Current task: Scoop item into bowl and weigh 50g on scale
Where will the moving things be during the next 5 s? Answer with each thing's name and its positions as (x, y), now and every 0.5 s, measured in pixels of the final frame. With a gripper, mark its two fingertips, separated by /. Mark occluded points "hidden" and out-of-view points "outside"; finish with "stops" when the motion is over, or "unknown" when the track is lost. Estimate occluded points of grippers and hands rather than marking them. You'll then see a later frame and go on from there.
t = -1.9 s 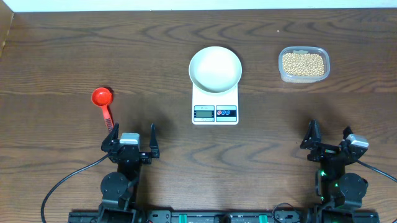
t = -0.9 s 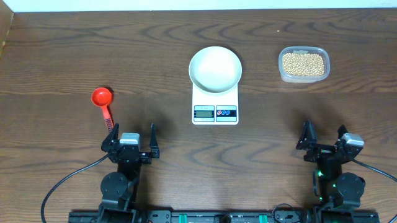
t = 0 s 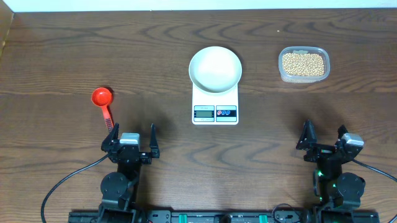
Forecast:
robot's left gripper: (119, 124)/(152, 127) (119, 124)/(152, 127) (119, 124)/(152, 127) (119, 124)/(152, 127) (119, 124)/(152, 127) (119, 124)/(152, 127) (120, 124)/(152, 126) (117, 104)/(151, 105) (87, 89)/(119, 81) (77, 89)/(100, 78) (88, 99)/(102, 93)

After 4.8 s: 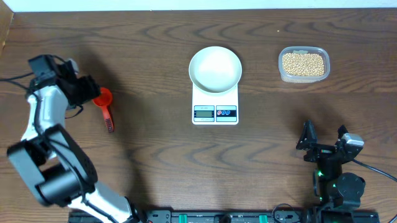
red measuring scoop: (104, 106) (104, 105) (105, 104) (106, 103) (104, 101) (104, 100) (106, 100) (107, 99) (107, 89) (108, 77) (139, 72)
robot's left gripper: (84, 96)/(100, 89) (92, 102)/(102, 98) (93, 99)/(98, 97) (95, 98)/(96, 98) (92, 95)/(93, 95) (92, 96)/(92, 95) (93, 98)/(94, 98) (95, 100)/(95, 99) (79, 83)/(80, 83) (96, 78)/(96, 77) (125, 73)/(126, 72)

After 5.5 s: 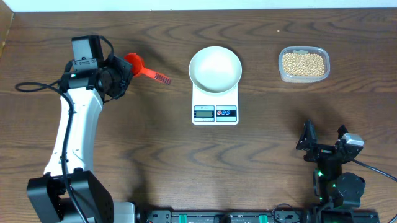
red measuring scoop: (143, 68) (146, 67) (149, 66) (152, 65) (154, 63) (159, 63) (169, 70) (187, 73) (195, 73) stops
robot's left gripper: (131, 73)/(131, 72) (135, 73)/(136, 72) (139, 73)/(140, 72) (139, 72)/(139, 71) (142, 70)/(142, 69) (147, 70)/(148, 69) (158, 78)/(159, 77) (176, 82)/(176, 81) (186, 85)/(186, 84) stops
robot's right gripper: (307, 121)/(339, 126) (307, 121)/(339, 126) (308, 121)/(340, 125) (297, 122)/(328, 119) (290, 103)/(322, 96) (285, 75)/(313, 71) (283, 65)/(309, 62) (270, 61)/(284, 59) (246, 61)/(258, 57) (223, 67)/(233, 64) (210, 70)/(217, 69)

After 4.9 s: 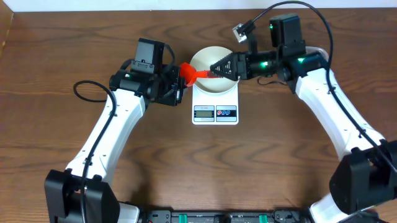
red measuring scoop: (197, 74) (197, 74) (197, 74) (197, 74) (201, 71) (210, 62) (242, 48) (277, 44) (306, 50) (309, 51) (313, 53)
robot's left gripper: (186, 85)/(186, 84) (186, 85)/(186, 84) (186, 85)/(186, 84) (186, 85)/(186, 84) (185, 94)/(188, 74) (186, 80)/(191, 61) (181, 61)/(200, 50) (180, 58)/(201, 56) (189, 71)/(205, 72) (216, 106)/(217, 106) (218, 114)/(219, 114)
robot's right gripper: (212, 69)/(219, 68) (205, 72)/(211, 71) (203, 74)/(207, 73) (205, 73)/(205, 73) (208, 71)/(208, 71) (217, 63)/(217, 63) (252, 47)/(252, 47) (286, 45)/(286, 45) (318, 48)/(318, 48) (320, 51)/(320, 51) (320, 52)/(320, 52)

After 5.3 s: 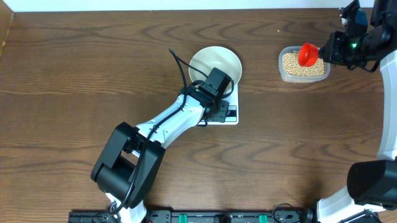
robot's left gripper: (216, 111)/(217, 111) (217, 107)/(218, 108) (220, 110)/(221, 110) (222, 112)/(223, 112) (219, 110)/(220, 110) (220, 111)/(220, 112) (220, 113)/(221, 113) (214, 77)/(217, 79) (182, 75)/(193, 78) (188, 104)/(198, 107) (190, 108)/(200, 110)

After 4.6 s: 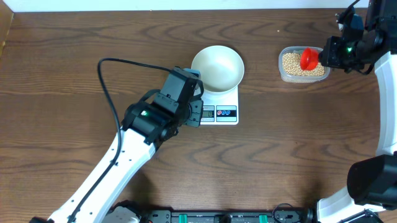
red measuring scoop: (316, 58) (316, 58) (316, 58) (321, 61) (329, 62) (318, 61) (311, 63) (309, 64) (305, 64) (309, 66) (318, 65)
robot's left gripper: (187, 103)/(198, 105) (188, 112)/(198, 114) (180, 113)/(208, 121) stops
robot's right gripper: (320, 57)/(320, 57) (320, 56)/(320, 56) (320, 56)/(320, 56) (327, 61)/(327, 61) (329, 59)/(329, 59) (319, 61)/(319, 61) (306, 64)/(306, 64) (310, 65)/(310, 65) (305, 65)/(305, 65) (317, 68)/(317, 68) (330, 67)/(330, 67)

